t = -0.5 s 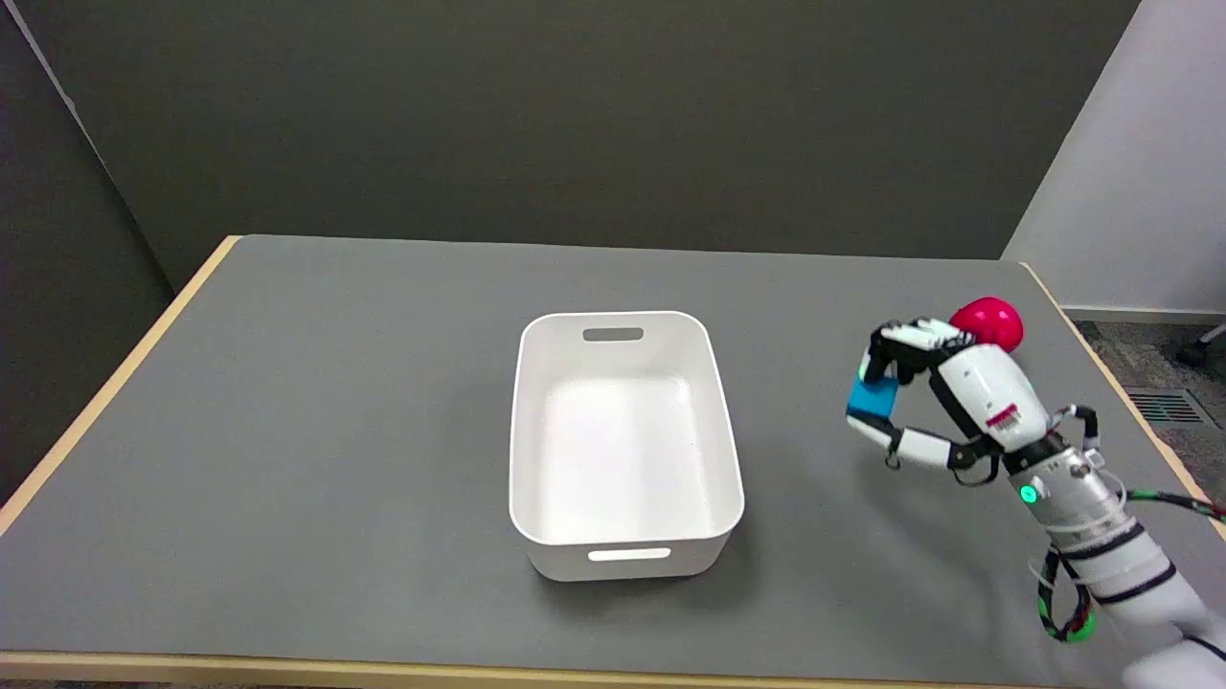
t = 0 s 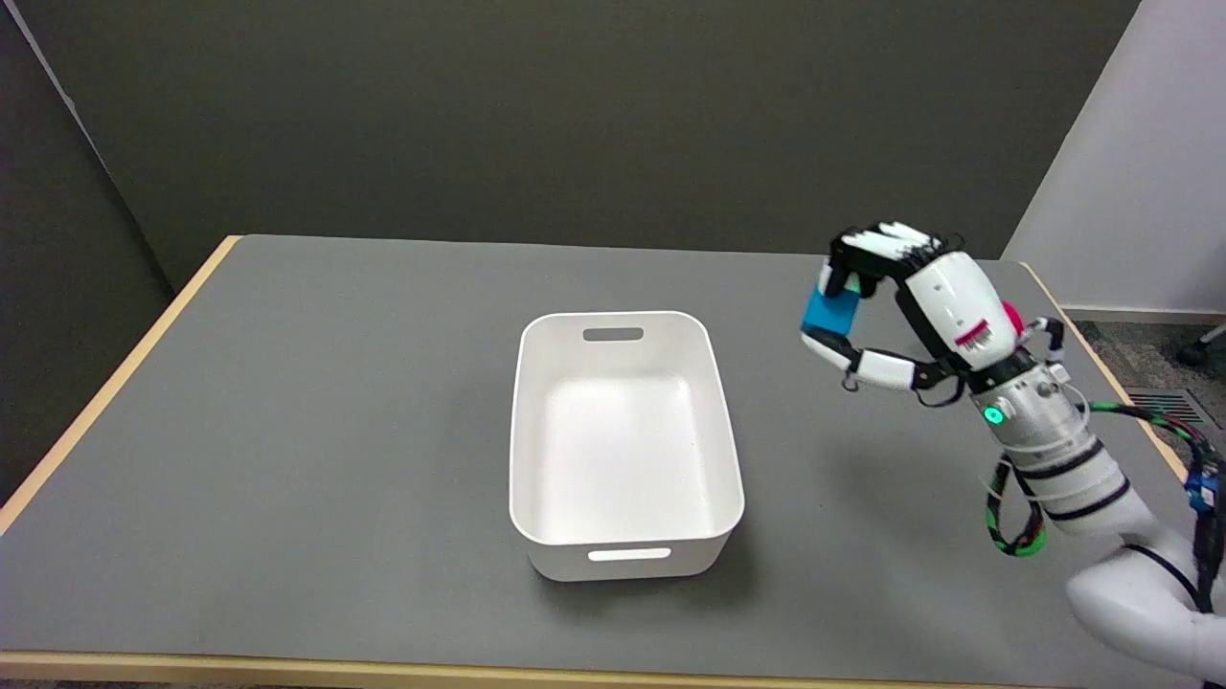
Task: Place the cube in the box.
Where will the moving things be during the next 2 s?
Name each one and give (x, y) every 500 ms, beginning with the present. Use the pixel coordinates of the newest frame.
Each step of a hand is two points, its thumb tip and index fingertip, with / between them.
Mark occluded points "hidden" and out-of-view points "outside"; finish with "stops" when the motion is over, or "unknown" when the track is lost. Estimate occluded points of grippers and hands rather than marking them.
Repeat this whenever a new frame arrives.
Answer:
blue cube: (831, 312) (729, 342) (643, 413) (588, 483) (559, 521)
five-fingered robot hand: (806, 335)/(830, 291) (707, 369)/(722, 320) (629, 422)/(635, 354) (586, 454)/(579, 340) (563, 471)/(550, 333)

